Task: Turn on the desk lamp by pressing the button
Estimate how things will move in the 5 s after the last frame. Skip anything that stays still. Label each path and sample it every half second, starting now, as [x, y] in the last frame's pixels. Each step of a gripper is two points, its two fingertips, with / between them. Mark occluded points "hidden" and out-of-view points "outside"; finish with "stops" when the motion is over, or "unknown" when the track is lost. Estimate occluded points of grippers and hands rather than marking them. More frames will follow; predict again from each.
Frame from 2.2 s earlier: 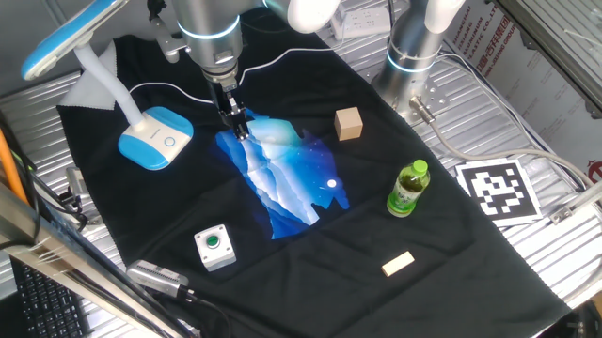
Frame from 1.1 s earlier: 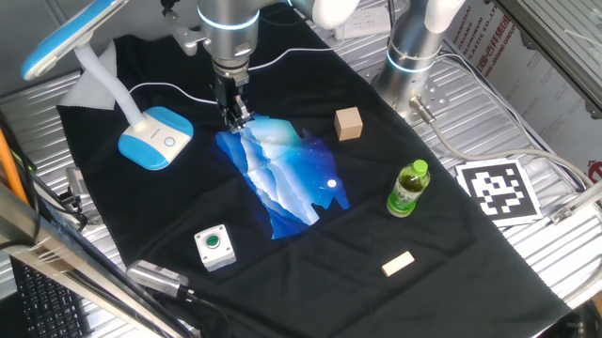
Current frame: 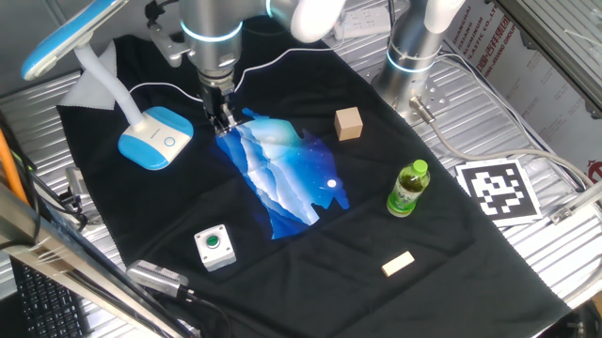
gripper: [222, 134]/[222, 134] [218, 136]/[218, 136] [212, 144]/[212, 144] [203, 152]/[203, 152] [199, 153]/[199, 153] [194, 154]/[194, 154] [186, 155]/[186, 155] [185, 157]/[185, 157] [185, 158]/[185, 158] stops

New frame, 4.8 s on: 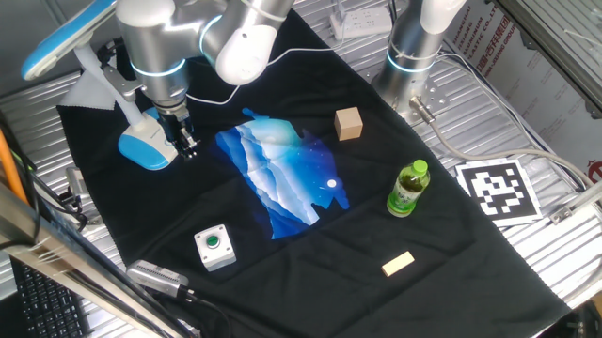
gripper: [186, 159]/[184, 157] [191, 164]/[179, 151] [196, 166]/[173, 144] stops

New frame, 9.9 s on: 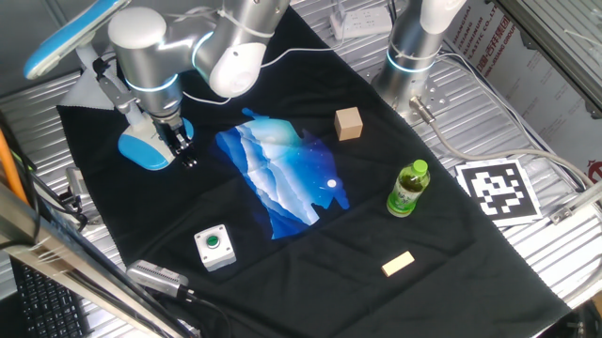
gripper: [189, 168]/[171, 149] [190, 168]/[173, 149] [190, 168]/[173, 149] [187, 171]/[166, 146] [187, 173]/[166, 148] [190, 194]/[170, 167] stops

